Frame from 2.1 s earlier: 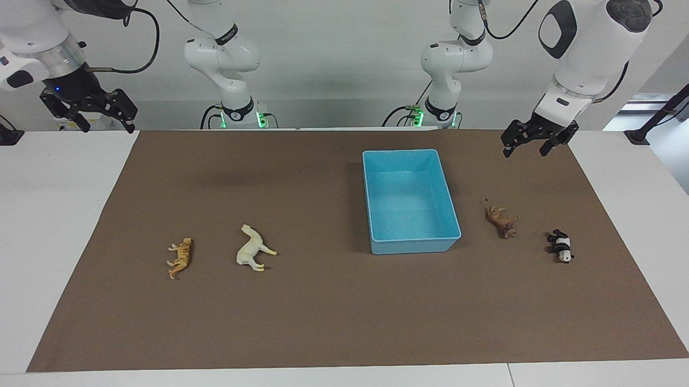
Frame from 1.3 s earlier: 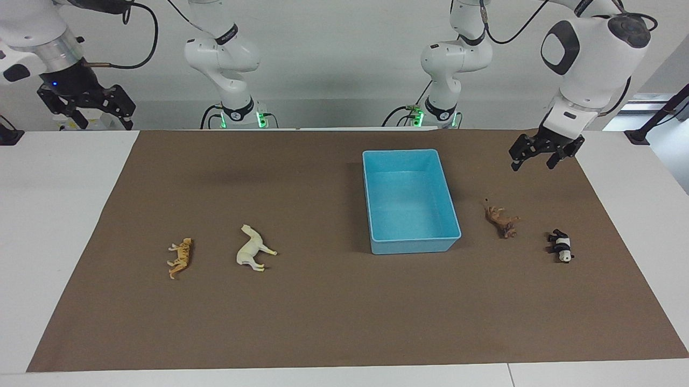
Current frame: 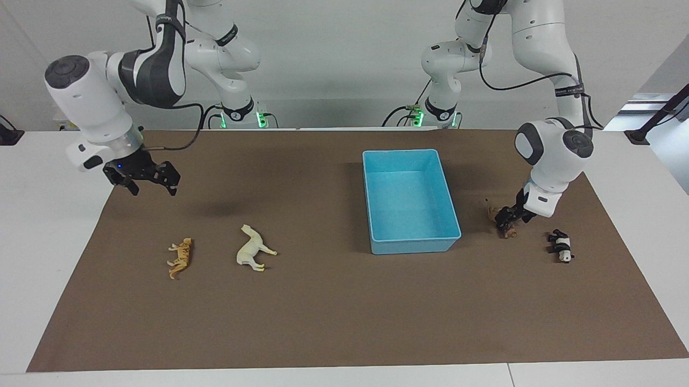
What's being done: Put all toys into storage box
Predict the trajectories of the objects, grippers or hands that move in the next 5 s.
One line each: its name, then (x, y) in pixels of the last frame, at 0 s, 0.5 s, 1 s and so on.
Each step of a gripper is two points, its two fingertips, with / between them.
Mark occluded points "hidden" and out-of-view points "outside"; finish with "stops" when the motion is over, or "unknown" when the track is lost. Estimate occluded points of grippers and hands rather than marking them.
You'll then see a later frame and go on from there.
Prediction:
orange toy tiger: (181, 257) (181, 257) (181, 257) (180, 258) (178, 257) (175, 240) (170, 218) (166, 196) (166, 191) (188, 190) (306, 164)
brown toy lion: (501, 221) (501, 221) (501, 221) (501, 221) (502, 221) (504, 219) (505, 215) (506, 211) (424, 223) (388, 229) (386, 229)
robot's left gripper: (498, 231)/(521, 224) (498, 231)/(521, 224) (495, 229)/(518, 222) (495, 223)/(519, 215) (493, 225)/(516, 217) (494, 226)/(508, 220) (500, 227)/(514, 221) (485, 213)/(501, 204) (419, 204)/(441, 191) (466, 211)/(492, 199) (545, 210)/(577, 209)
robot's right gripper: (149, 220)/(183, 220) (156, 250)/(189, 248) (157, 259)/(191, 254) (169, 262)/(192, 259) (179, 261)/(190, 260) (159, 228)/(172, 226) (170, 192)/(183, 191) (167, 189)/(180, 188) (168, 188)/(182, 188) (192, 186)/(204, 187) (328, 153)/(340, 156)

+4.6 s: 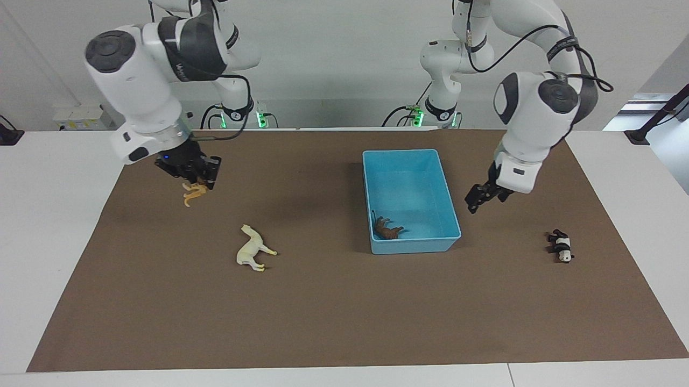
orange toy tiger: (195, 189) (342, 155) (389, 172) (404, 194) stops
cream toy horse: (253, 248) (253, 248) (253, 248) (253, 248) (253, 248) (253, 248) (253, 248) (253, 250) (255, 251) (270, 237) (346, 209)
black and white toy panda: (561, 246) (561, 246) (561, 246) (561, 246) (560, 246) (556, 246) (532, 233) (454, 223) (416, 219) stops
robot's left gripper: (490, 210)/(519, 201) (551, 213)/(584, 214) (556, 236)/(589, 240) (550, 241)/(581, 246) (543, 242)/(572, 246) (544, 243)/(560, 243) (510, 227)/(526, 223) (431, 209)/(454, 198) (461, 213)/(489, 200) (526, 200)/(556, 191) (534, 163)/(566, 156)
robot's right gripper: (219, 182)/(232, 184) (353, 149)/(365, 152) (406, 163)/(417, 165) (389, 160)/(420, 166) (307, 195)/(338, 210) (239, 238)/(268, 251) (232, 247)/(262, 255) (234, 255)/(263, 261) (239, 261)/(260, 265) (256, 243)/(272, 247) (382, 201)/(398, 204)

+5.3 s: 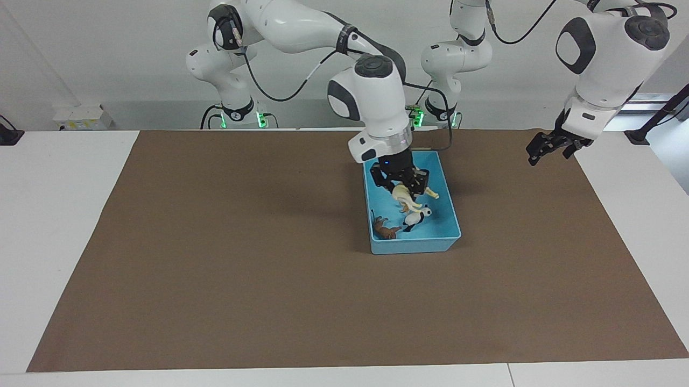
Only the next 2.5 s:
robot's left gripper: (536, 162)/(568, 155) (536, 163)/(568, 156) (529, 162)/(562, 156) (535, 158)/(569, 152) (526, 160)/(560, 156) (518, 162)/(551, 159)
robot's right gripper: (417, 195)/(434, 197) (407, 193)/(437, 199) (335, 212)/(367, 223) (190, 221)/(230, 224) (115, 152)/(156, 154) (118, 106)/(158, 107)

